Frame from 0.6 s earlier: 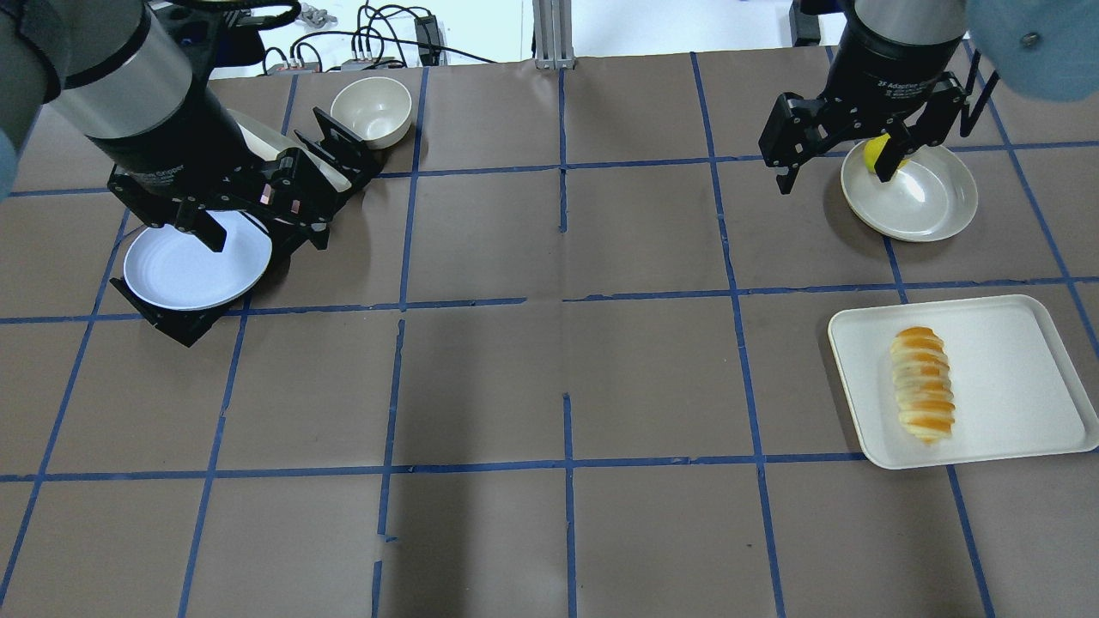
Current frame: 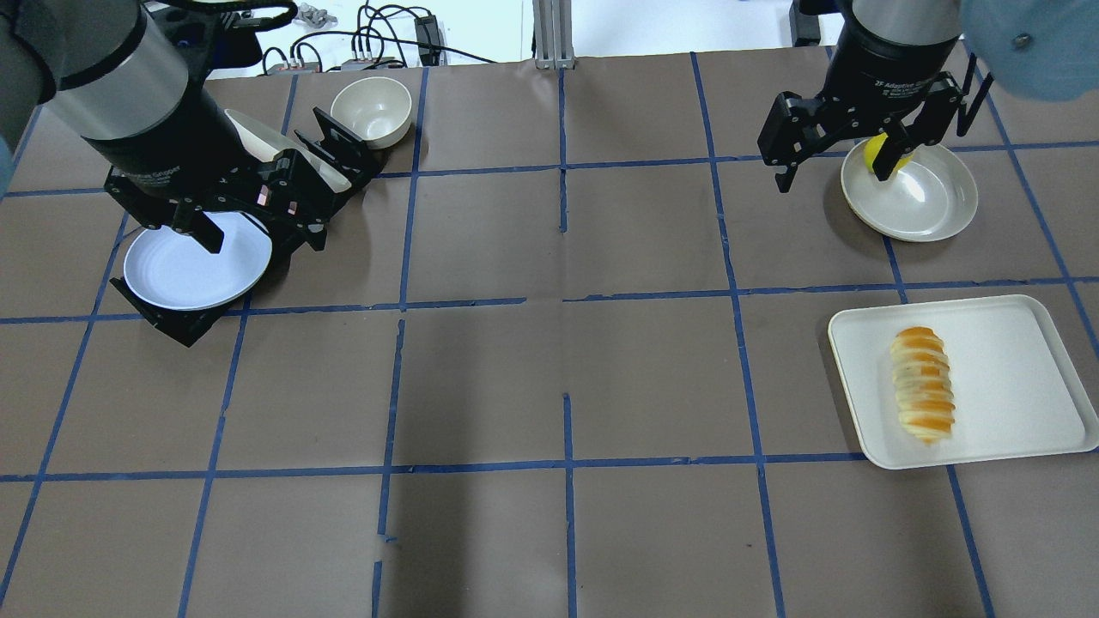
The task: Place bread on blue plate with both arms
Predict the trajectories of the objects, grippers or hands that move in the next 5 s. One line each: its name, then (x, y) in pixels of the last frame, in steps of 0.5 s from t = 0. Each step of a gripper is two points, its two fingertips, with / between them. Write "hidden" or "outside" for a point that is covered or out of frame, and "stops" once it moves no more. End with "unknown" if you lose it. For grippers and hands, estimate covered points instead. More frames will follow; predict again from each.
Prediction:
blue plate: (197, 258) (197, 258) (197, 258) (197, 258) (197, 258) (199, 256) (190, 248) (163, 242) (170, 251) (199, 265) (342, 268)
robot's left gripper: (225, 244)/(318, 241) (124, 236)/(211, 226) (32, 241)/(103, 229) (52, 224)/(105, 216) (115, 239)/(156, 231) (145, 249)/(170, 244) (144, 232)/(148, 232) (116, 220)/(120, 220) (73, 217)/(77, 217) (136, 238)/(140, 237) (338, 244)/(343, 244)
robot's right gripper: (783, 186)/(873, 176) (783, 186)/(872, 177) (787, 193)/(876, 187) (889, 227)/(966, 232) (879, 310)/(944, 315) (878, 344)/(942, 348) (890, 356)/(959, 359) (888, 373)/(956, 377) (887, 378)/(954, 382) (904, 381)/(942, 384) (924, 352)/(934, 353)

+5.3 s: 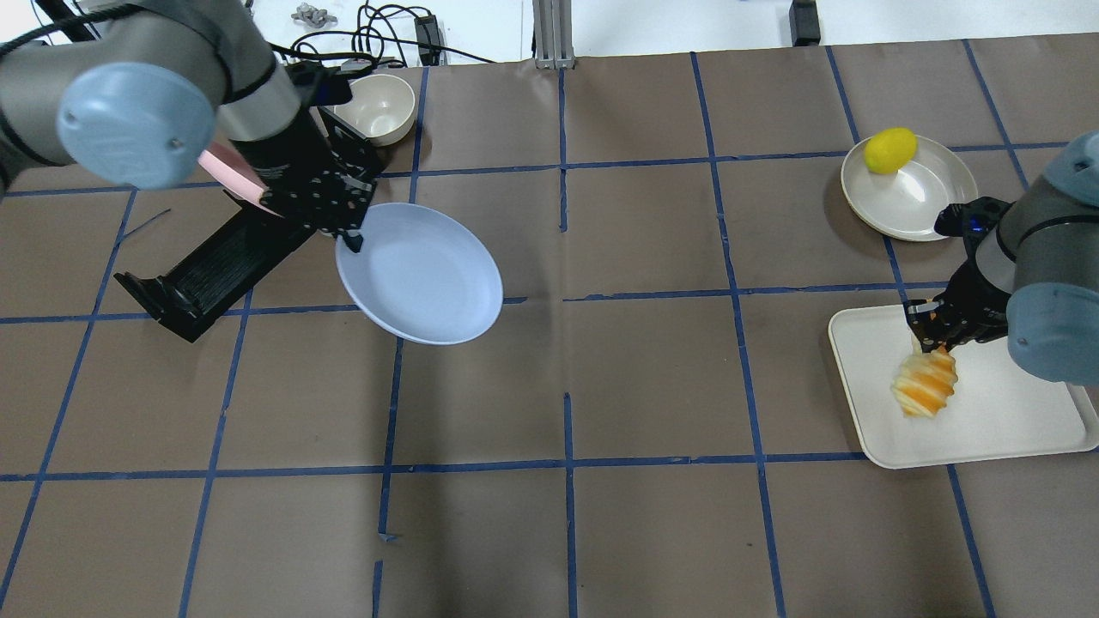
blue plate: (419, 273) (547, 285) (558, 294) stops
golden bread roll: (926, 379) (821, 310) (725, 294) (633, 267) (564, 276) (557, 304) (546, 319) (535, 316) stops
robot's left gripper: (424, 252)/(429, 252) (499, 260)/(503, 260) (468, 239)/(494, 239) (342, 222)/(408, 217) (254, 207)/(336, 207) (232, 181)/(320, 181) (227, 187)/(316, 188) (225, 186)/(314, 186) (224, 185)/(313, 184) (227, 191)/(316, 190) (229, 193)/(317, 192)
robot's right gripper: (916, 325)/(925, 326) (832, 269)/(841, 269) (729, 257)/(737, 257) (630, 226)/(638, 225) (547, 255)/(553, 254) (544, 286)/(550, 284) (533, 299)/(567, 288) (527, 288)/(587, 268) (590, 190)/(656, 164) (675, 114)/(752, 100) (732, 130)/(820, 122)

